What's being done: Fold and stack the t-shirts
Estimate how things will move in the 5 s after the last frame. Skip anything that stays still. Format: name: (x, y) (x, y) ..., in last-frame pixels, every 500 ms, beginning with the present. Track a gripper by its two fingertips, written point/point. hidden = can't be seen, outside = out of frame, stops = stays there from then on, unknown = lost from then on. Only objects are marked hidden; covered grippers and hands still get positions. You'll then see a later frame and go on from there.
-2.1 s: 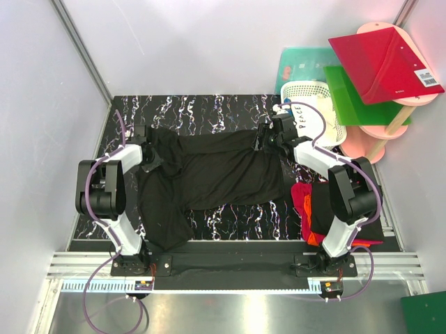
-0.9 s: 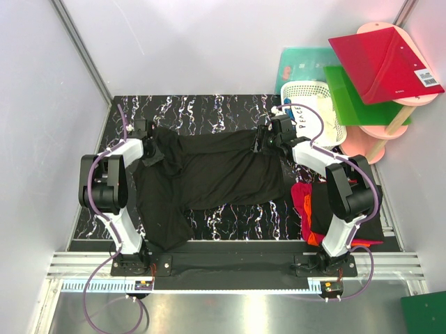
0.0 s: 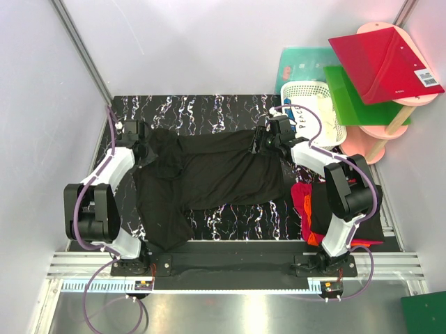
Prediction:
black t-shirt: (199, 177) (200, 180) (201, 181) (201, 181) (201, 181) (202, 178) (203, 172) (202, 172) (204, 171) (204, 166) (203, 162)
robot's left gripper: (151, 161)/(151, 161) (147, 177)/(148, 177) (135, 180)/(158, 173) (162, 151)/(162, 151) (162, 154)/(162, 154) (162, 151)/(162, 151) (165, 134)/(165, 134) (161, 133)/(161, 133) (166, 159)/(166, 159) (169, 142)/(169, 142) (152, 148)/(174, 141)
robot's right gripper: (250, 149)/(263, 151) (248, 150)/(261, 151) (248, 151)/(261, 152) (254, 148)/(254, 148) (255, 143)/(255, 143) (254, 141)/(254, 141) (259, 135)/(259, 135) (264, 143)/(264, 143) (267, 126)/(267, 126) (267, 125)/(268, 125) (258, 141)/(277, 142)

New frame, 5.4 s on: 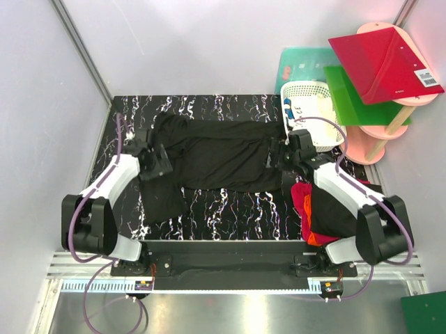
black t-shirt: (203, 159) (203, 159) (203, 159) (203, 159) (203, 159) (202, 157) (204, 154) (205, 151) stops
robot's left gripper: (145, 181)/(168, 173) (153, 198)/(177, 195) (162, 205)/(186, 204) (166, 213)/(188, 213) (178, 213)/(178, 213) (170, 196)/(170, 196) (178, 149)/(178, 149) (163, 143)/(163, 143) (156, 127)/(156, 127) (143, 147)/(162, 150) (149, 161)/(169, 162)
robot's right gripper: (265, 161)/(284, 163) (266, 179)/(283, 184) (265, 185)/(282, 190) (266, 186)/(282, 191) (269, 185)/(269, 185) (271, 176)/(271, 176) (272, 177)/(272, 177) (273, 167)/(273, 167) (273, 156)/(273, 156) (274, 156)/(274, 156) (276, 144)/(276, 144)

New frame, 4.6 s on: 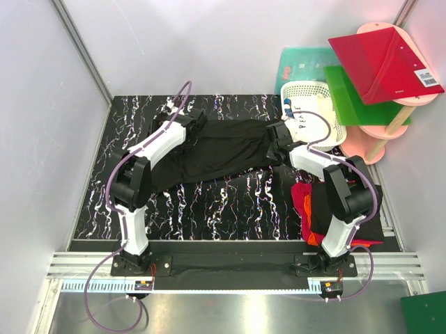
robot's left gripper: (143, 147)/(162, 150) (151, 165)/(169, 166) (150, 182)/(167, 175) (168, 170)/(176, 165) (164, 173)/(174, 166) (169, 172)/(169, 172) (152, 161)/(154, 160) (153, 170)/(161, 166) (162, 177)/(162, 176) (152, 173)/(167, 164) (162, 171)/(162, 171)

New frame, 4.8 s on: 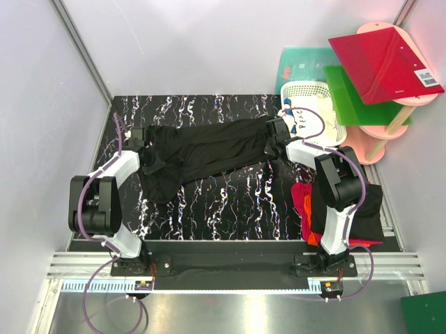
black t-shirt: (199, 152) (199, 152) (199, 151) (201, 147) (201, 146) stops
robot's left gripper: (159, 170)/(163, 168) (159, 174)/(159, 174) (143, 155)/(143, 155) (154, 121)/(154, 121) (160, 128)/(160, 128) (150, 134)/(155, 133) (148, 143)/(166, 138) (164, 142)/(175, 139) (170, 144)/(170, 144) (155, 138)/(155, 138) (146, 133)/(146, 133)
robot's right gripper: (272, 149)/(272, 149) (272, 149)/(272, 149) (272, 150)/(272, 150) (272, 148)/(272, 148) (274, 142)/(274, 142) (270, 133)/(270, 133) (261, 133)/(281, 137) (262, 130)/(282, 134) stops

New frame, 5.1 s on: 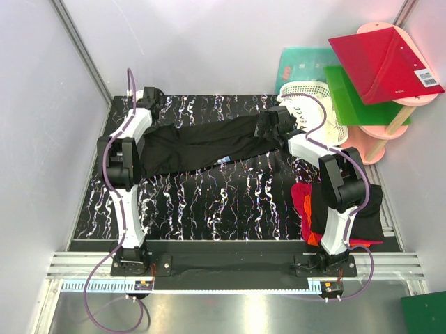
black t-shirt: (203, 144) (205, 144) (207, 144) (214, 146) (218, 145) (217, 144) (217, 144) (216, 144) (213, 146) (210, 148) (204, 159)
robot's left gripper: (145, 133)/(148, 131) (154, 130)/(156, 129) (166, 152)/(166, 152) (170, 164)/(170, 164) (173, 140)/(173, 140) (177, 139)/(185, 138) (212, 134)/(212, 134) (243, 161)/(243, 161) (255, 166)/(255, 166) (254, 170)/(254, 170) (217, 201)/(217, 201)
robot's right gripper: (259, 130)/(280, 134) (261, 125)/(261, 125) (254, 121)/(254, 121) (258, 134)/(258, 134) (266, 160)/(266, 160) (257, 169)/(257, 169) (262, 149)/(262, 149) (267, 146)/(267, 146) stops

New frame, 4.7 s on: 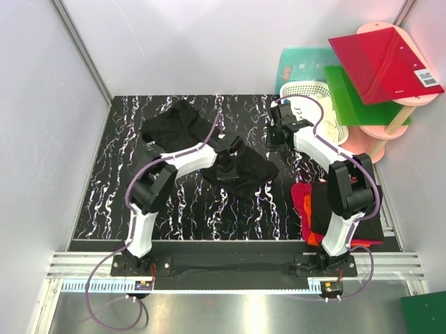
black t-shirt: (208, 150) (199, 169) (197, 174) (197, 174) (202, 179) (210, 186) stops
robot's left gripper: (233, 184)/(233, 184) (190, 212)/(190, 212) (181, 147)/(181, 147) (185, 125)/(185, 125) (210, 130)/(210, 130) (232, 142)/(235, 142) (179, 119)/(201, 116) (183, 150)/(183, 150) (182, 161)/(182, 161) (185, 167)/(185, 167) (185, 171)/(185, 171)
robot's right gripper: (269, 150)/(269, 150) (265, 149)/(265, 149) (253, 137)/(253, 137) (253, 137)/(253, 137) (255, 142)/(255, 142) (258, 146)/(258, 146) (240, 138)/(255, 137) (230, 131)/(230, 131) (222, 122)/(222, 122) (229, 135)/(229, 135) (229, 130)/(229, 130)

